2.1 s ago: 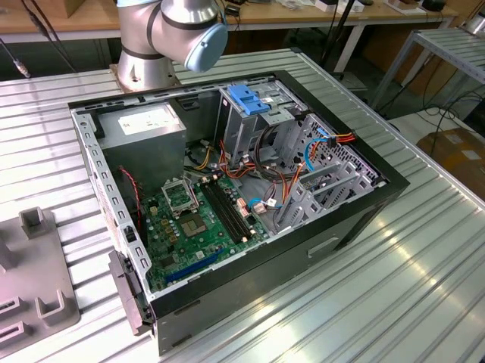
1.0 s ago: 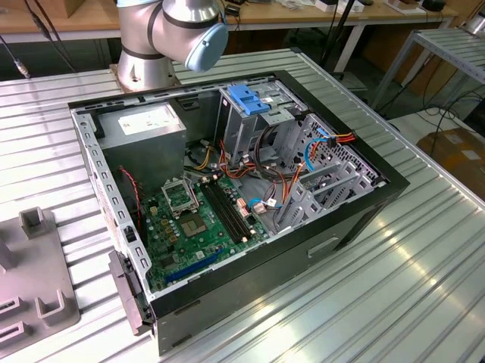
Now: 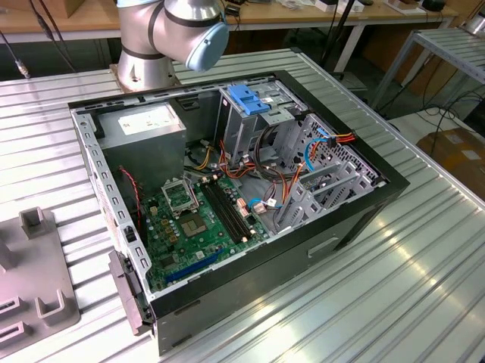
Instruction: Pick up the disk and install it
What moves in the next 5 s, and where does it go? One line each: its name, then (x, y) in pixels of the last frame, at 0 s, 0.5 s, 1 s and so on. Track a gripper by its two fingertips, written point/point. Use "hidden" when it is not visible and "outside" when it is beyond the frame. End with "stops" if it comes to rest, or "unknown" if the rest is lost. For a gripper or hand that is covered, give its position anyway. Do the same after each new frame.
hard disk in blue caddy: hidden hidden hidden hidden (0, 67) (5, 63) (9, 59) (14, 56) (24, 55) (35, 54) (47, 53)
gripper: outside outside outside outside outside outside outside outside outside outside outside/(2, 30)

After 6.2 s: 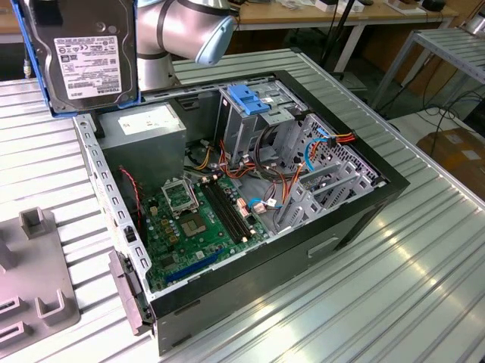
hard disk in blue caddy: (83, 48) (98, 47) (112, 47) (127, 47) (133, 50) (141, 56) (151, 62) (160, 65) (177, 66) (194, 70) (208, 74)
gripper: (48, 14)/(53, 26) (64, 13)/(70, 26) (89, 13)/(95, 25) (96, 15)/(103, 27) (102, 19)/(109, 31) (110, 23)/(117, 36) (121, 31)/(129, 44) (133, 35)/(142, 48) (150, 38)/(159, 51) (168, 40)/(178, 53) (185, 48)/(196, 61)

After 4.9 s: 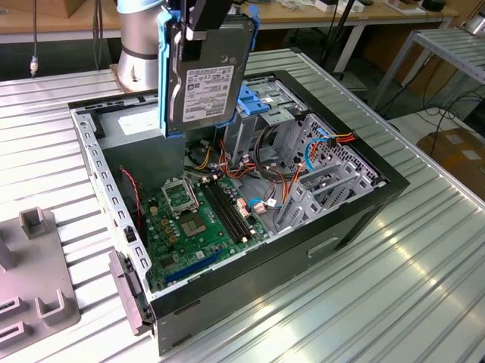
hard disk in blue caddy: (205, 73) (221, 78) (224, 79) (224, 79) (224, 79) (226, 81) (228, 84) (231, 86) (235, 87) (238, 89) (242, 90)
gripper: (179, 45)/(189, 58) (200, 52)/(210, 65) (201, 53)/(212, 65) (201, 53)/(212, 65) (201, 53)/(212, 65) (203, 55)/(214, 68) (205, 57)/(216, 70) (208, 60)/(220, 74) (211, 63)/(223, 77) (214, 65)/(226, 79) (218, 65)/(230, 79)

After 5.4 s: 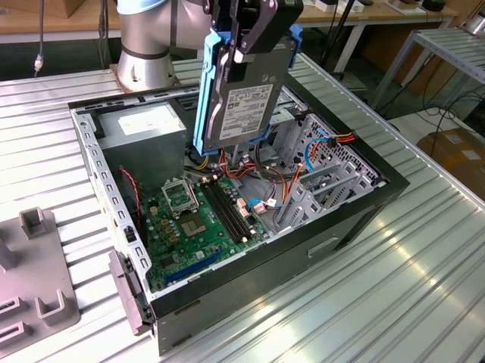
hard disk in blue caddy: (245, 92) (249, 95) (254, 99) (258, 103) (261, 104) (269, 103) (274, 105) (277, 107) (289, 109) (298, 111) (304, 117)
gripper: (223, 65)/(235, 79) (230, 71)/(243, 85) (235, 76)/(248, 91) (237, 77)/(250, 92) (240, 77)/(253, 92) (249, 77)/(262, 91) (253, 79)/(266, 93) (256, 83)/(269, 97) (265, 85)/(278, 100) (280, 85)/(293, 99) (287, 92)/(300, 106)

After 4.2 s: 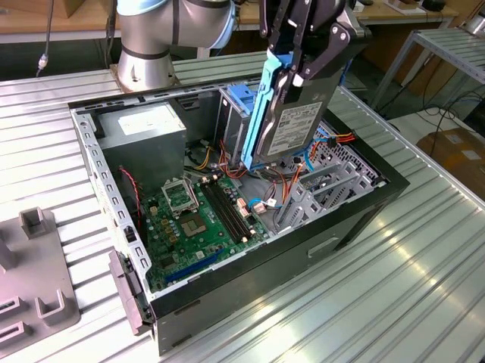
hard disk in blue caddy: (294, 110) (300, 112) (307, 119) (316, 123) (323, 123) (328, 124) (334, 126) (341, 129) (343, 131) (346, 133) (348, 135)
gripper: (275, 85)/(288, 99) (282, 86)/(296, 100) (289, 95)/(303, 109) (302, 98)/(316, 112) (309, 97)/(323, 111) (315, 97)/(329, 111) (324, 102)/(339, 116) (331, 105)/(346, 119) (341, 104)/(355, 117) (345, 106)/(359, 119) (344, 109)/(358, 122)

